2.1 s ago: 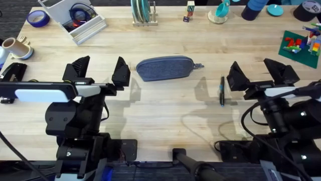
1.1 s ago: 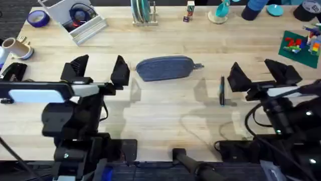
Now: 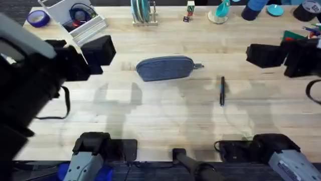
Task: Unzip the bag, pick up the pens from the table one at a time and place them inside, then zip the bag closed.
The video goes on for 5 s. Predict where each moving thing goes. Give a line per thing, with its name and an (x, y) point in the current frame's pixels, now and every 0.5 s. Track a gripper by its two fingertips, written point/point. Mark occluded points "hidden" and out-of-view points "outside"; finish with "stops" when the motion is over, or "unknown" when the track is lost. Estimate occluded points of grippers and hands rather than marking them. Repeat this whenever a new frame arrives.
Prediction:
robot's left gripper: (65, 41)/(102, 37) (75, 42)/(110, 40) (87, 45)/(119, 44) (88, 43)/(119, 45) (98, 36)/(123, 45) (126, 40)/(133, 57) (136, 44)/(138, 63) (147, 50)/(147, 67) (147, 59)/(147, 59) stops
robot's right gripper: (251, 47)/(283, 45) (246, 45)/(277, 44) (246, 44)/(276, 43) (246, 42)/(277, 42) (246, 42)/(277, 42) (246, 41)/(277, 40) (246, 41)/(277, 39) (246, 41)/(277, 39) (246, 43)/(277, 40) (246, 46)/(277, 41) (239, 53)/(262, 37)

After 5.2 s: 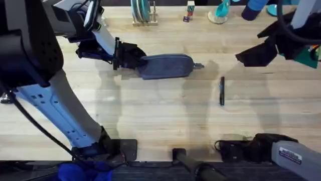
robot's right gripper: (237, 53)/(258, 35) (231, 55)/(245, 35) (223, 61)/(233, 43) (217, 59)/(224, 42) (213, 60)/(218, 43) (212, 62)/(215, 45) (208, 63)/(211, 46) (203, 65)/(204, 48) (202, 68)/(202, 51) (198, 73)/(197, 58) (196, 72)/(196, 60)

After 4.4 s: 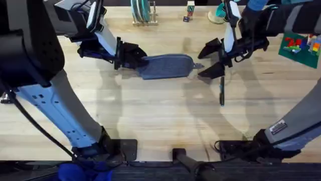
robot's right gripper: (199, 72)/(199, 57) (196, 72)/(196, 59) (196, 66)/(196, 64) (196, 65)/(196, 65) (197, 65)/(197, 65) (200, 61)/(200, 61) (197, 55)/(197, 55) (188, 51)/(188, 51) (177, 52)/(177, 52) (164, 54)/(164, 54) (153, 54)/(153, 54)

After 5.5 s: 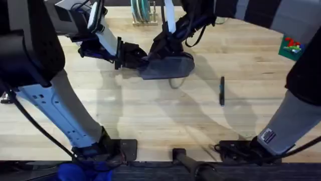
robot's left gripper: (149, 59)/(149, 59) (149, 59)/(149, 59) (149, 59)/(149, 59) (149, 59)/(149, 59) (147, 50)/(147, 69) (134, 41)/(136, 60) (123, 18)/(127, 31) (121, 23)/(126, 26) (114, 18)/(122, 22) (113, 31)/(129, 41) (119, 45)/(143, 59)
robot's right gripper: (148, 57)/(148, 57) (146, 58)/(146, 58) (145, 68)/(145, 58) (145, 71)/(146, 56) (146, 67)/(147, 52) (145, 57)/(149, 43) (145, 42)/(154, 30) (147, 32)/(158, 20) (153, 29)/(165, 15) (169, 28)/(182, 15) (192, 45)/(203, 31)

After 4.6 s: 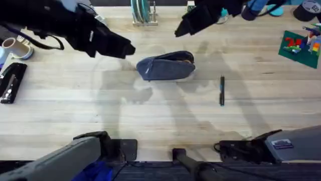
robot's left gripper: (114, 34)/(133, 46) (115, 46)/(141, 59) (111, 47)/(138, 59) stops
robot's right gripper: (176, 31)/(189, 20) (195, 46)/(206, 32) (205, 50)/(214, 36) (210, 43)/(210, 43) (213, 43)/(213, 43) (201, 46)/(201, 46) (193, 49)/(193, 49) (186, 55)/(186, 55) (181, 63)/(181, 63) (180, 67)/(179, 65) (180, 73)/(178, 59)

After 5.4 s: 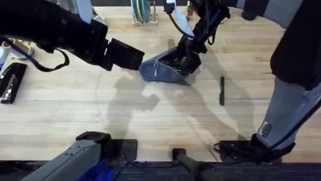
robot's right gripper: (180, 73)/(178, 59) (178, 72)/(178, 58) (183, 52)/(188, 38) (195, 39)/(205, 27) (209, 27)/(226, 16) (221, 37)/(244, 28) (225, 54)/(251, 45) (223, 73)/(247, 68) (222, 80)/(245, 81) (217, 82)/(239, 86) (216, 85)/(238, 90)

